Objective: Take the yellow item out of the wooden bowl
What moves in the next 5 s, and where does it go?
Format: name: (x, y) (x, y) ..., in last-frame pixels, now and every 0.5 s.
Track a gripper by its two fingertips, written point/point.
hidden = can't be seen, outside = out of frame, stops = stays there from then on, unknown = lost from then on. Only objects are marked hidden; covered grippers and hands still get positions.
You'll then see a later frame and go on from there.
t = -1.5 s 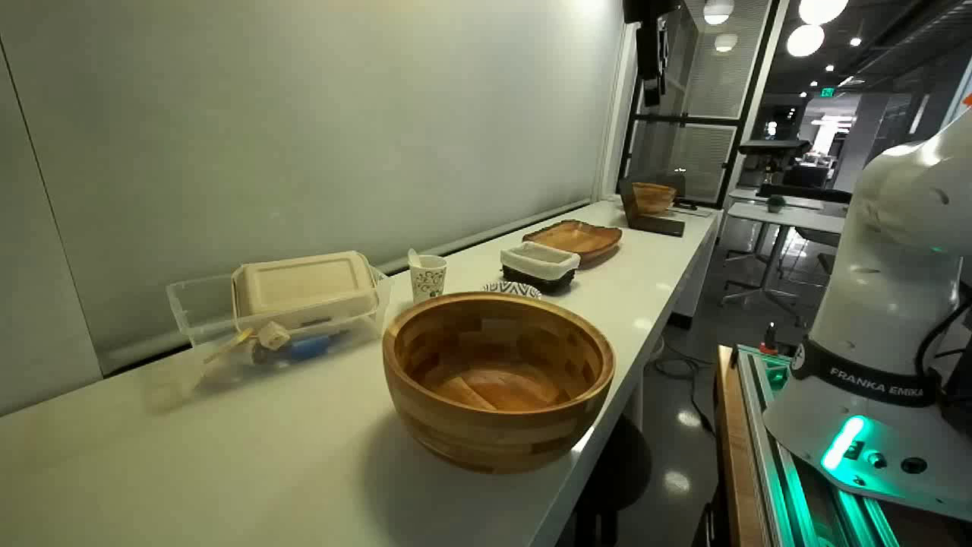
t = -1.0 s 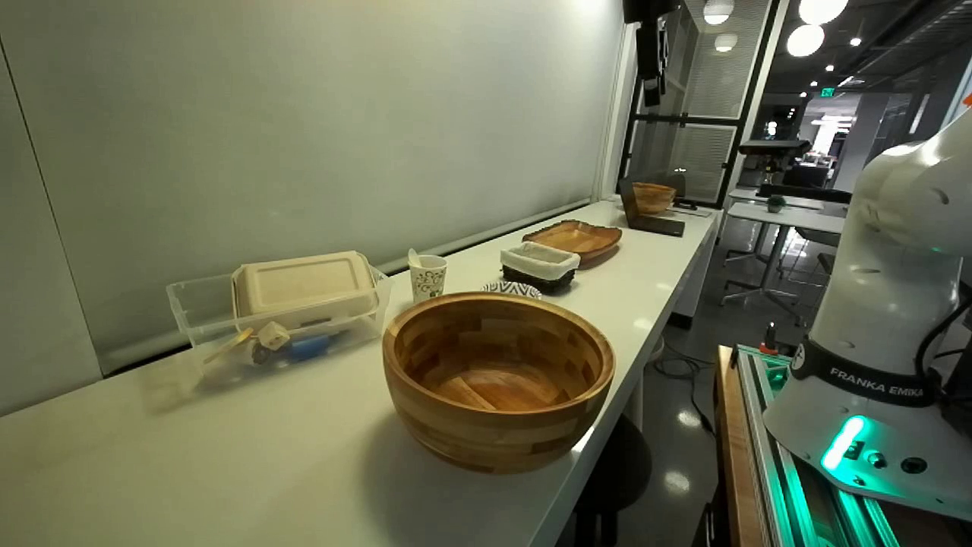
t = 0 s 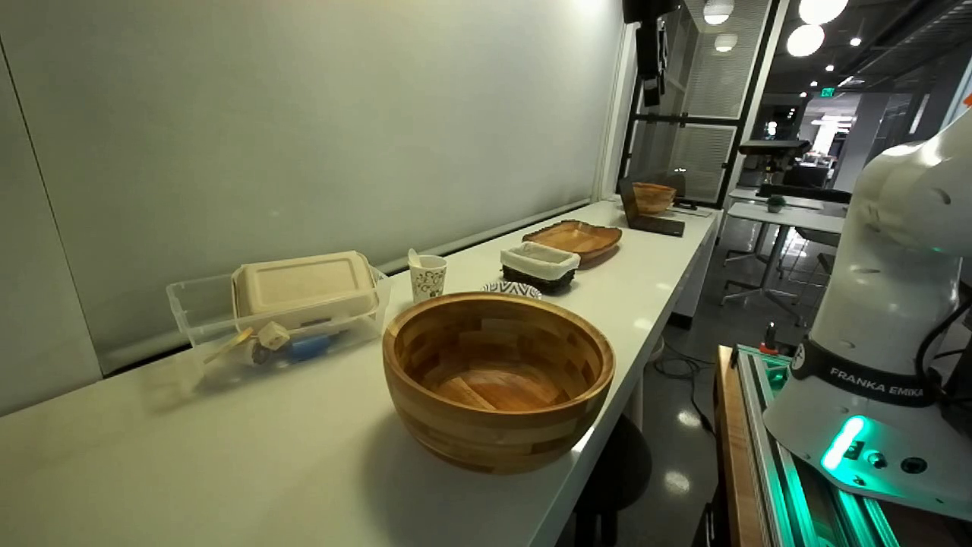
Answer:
gripper: (657, 96)/(652, 106) (606, 115)/(613, 127) (557, 169)/(574, 179) (542, 234)/(562, 244) (529, 266)/(548, 277) (511, 263)/(527, 281) (486, 289)/(498, 318) (477, 333)/(486, 368) (487, 364)/(496, 405) (484, 373)/(491, 417) (465, 369)/(469, 413)

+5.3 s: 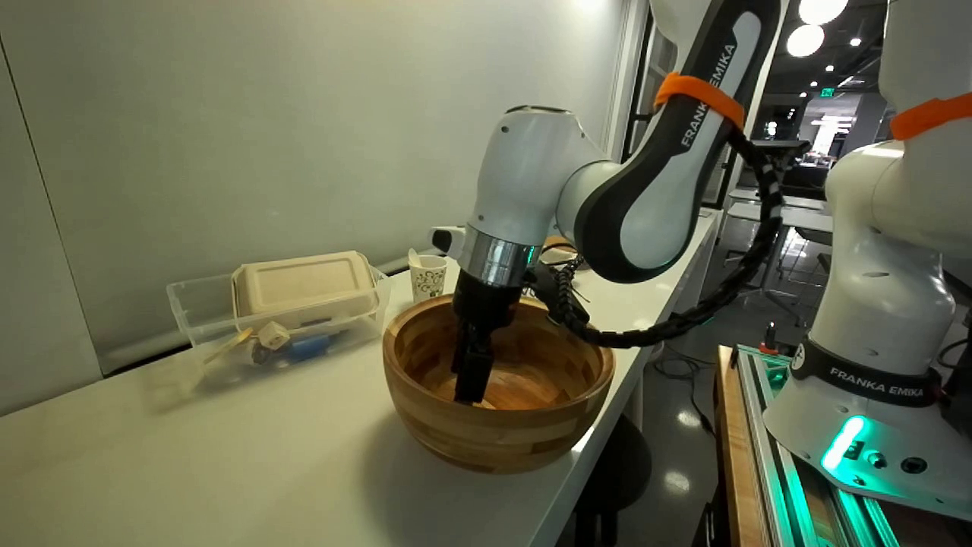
yellow block: hidden hidden hidden hidden (481, 363) (491, 335) (506, 289) (521, 243) (541, 260) hidden hidden
gripper: (456, 373)/(458, 416) (461, 390)/(462, 434) (466, 409)/(468, 451) (468, 426)/(469, 447) (468, 401)/(467, 416) (471, 298)/(466, 308) (472, 279)/(466, 287) (516, 231)/(507, 236) (551, 258)/(544, 266) (551, 288)/(545, 294) (546, 298)/(540, 304)

